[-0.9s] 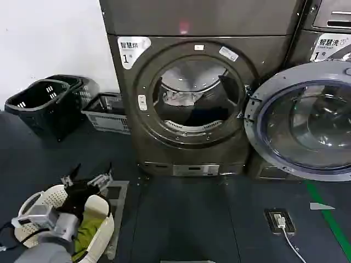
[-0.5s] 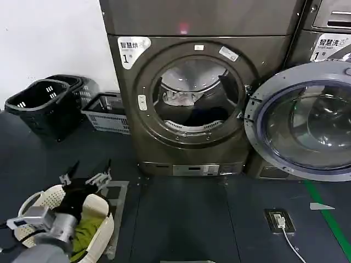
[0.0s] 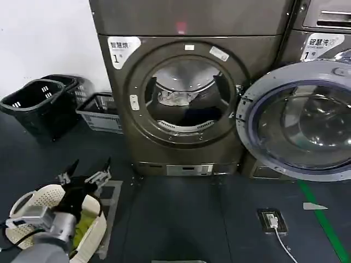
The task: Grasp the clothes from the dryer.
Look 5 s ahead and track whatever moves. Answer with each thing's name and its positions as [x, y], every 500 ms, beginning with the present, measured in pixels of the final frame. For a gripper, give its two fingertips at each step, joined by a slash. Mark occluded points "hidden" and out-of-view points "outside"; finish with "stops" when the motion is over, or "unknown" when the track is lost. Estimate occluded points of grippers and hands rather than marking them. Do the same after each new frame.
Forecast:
dark blue garment: [200, 118] [190, 116] [180, 116] [171, 115] [171, 115] [168, 118] [171, 125] [169, 133] [168, 141] [167, 146] [167, 145]
robot's left gripper: [84, 159]/[108, 158] [83, 158]/[107, 157] [82, 158]/[107, 156] [83, 157]/[108, 156] [84, 154]/[108, 153] [84, 153]/[109, 153] [85, 152]/[110, 152] [88, 151]/[112, 151] [91, 148]/[115, 148] [108, 127]/[128, 128] [126, 110]/[143, 111]

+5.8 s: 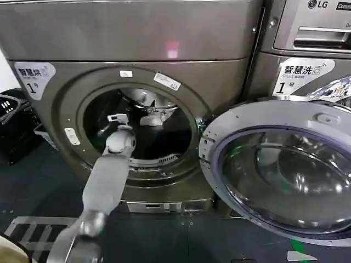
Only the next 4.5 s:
dark blue garment: [167, 145] [167, 145] [167, 145] [167, 145] [168, 145] [168, 145] [167, 140] [163, 135] [154, 130] [149, 127]
robot's left gripper: [140, 98]/[155, 98] [162, 108]/[174, 115] [172, 126]/[177, 139] [169, 136]/[170, 150] [169, 148]/[169, 150] [171, 147]/[171, 147] [178, 132]/[178, 132] [175, 110]/[175, 110] [148, 103]/[148, 103] [140, 105]/[140, 105]

